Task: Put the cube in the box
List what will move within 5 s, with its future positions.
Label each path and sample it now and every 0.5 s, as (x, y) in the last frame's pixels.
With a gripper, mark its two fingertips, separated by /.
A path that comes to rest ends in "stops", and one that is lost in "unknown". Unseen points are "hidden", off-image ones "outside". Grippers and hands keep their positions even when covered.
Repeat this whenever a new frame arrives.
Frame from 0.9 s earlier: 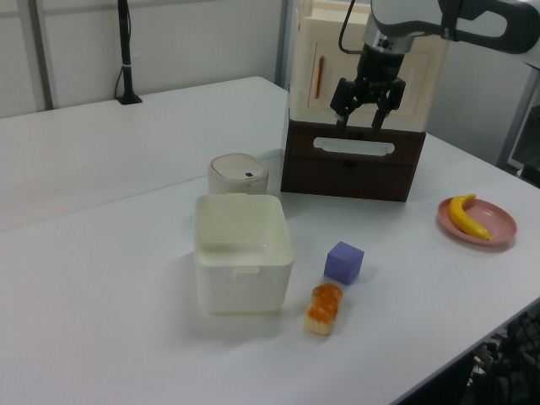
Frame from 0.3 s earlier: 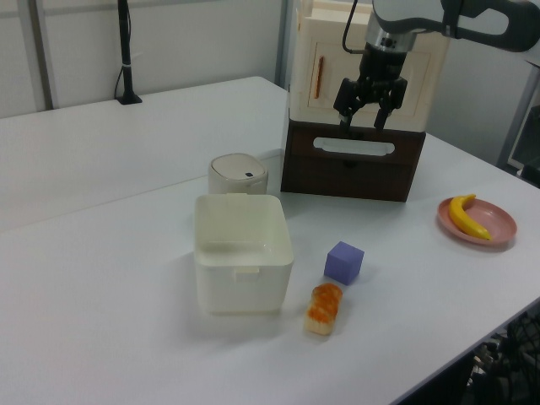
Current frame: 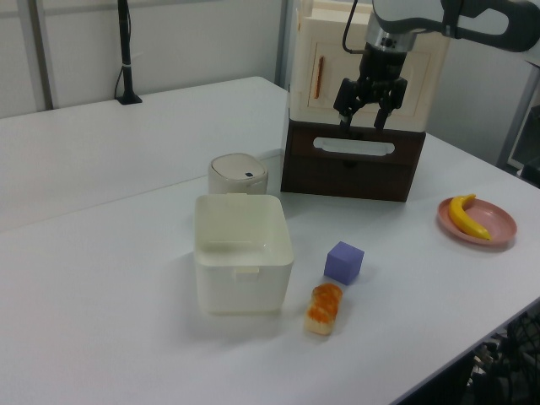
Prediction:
purple cube: (344, 263) (344, 263) (344, 263) (344, 263) (344, 263) (344, 264) (343, 264) (337, 234) (319, 184) (277, 183) (256, 230)
gripper: (377, 128)/(344, 132) (377, 138)/(345, 142) (383, 178)/(353, 187) (377, 207)/(359, 226) (347, 236)/(332, 257) (347, 245)/(333, 266) (345, 251)/(336, 264) (340, 230)/(330, 243) (330, 168)/(316, 178) (281, 167)/(268, 179) (273, 178)/(255, 196)

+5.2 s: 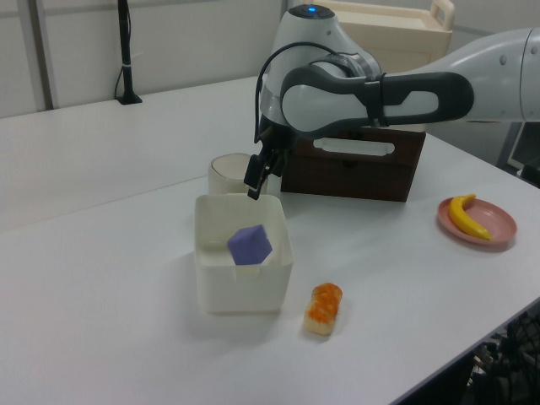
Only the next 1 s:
purple cube: (250, 246) (225, 273) (225, 275)
gripper: (275, 175)/(253, 196) (281, 169)/(256, 188) (363, 122)/(329, 128)

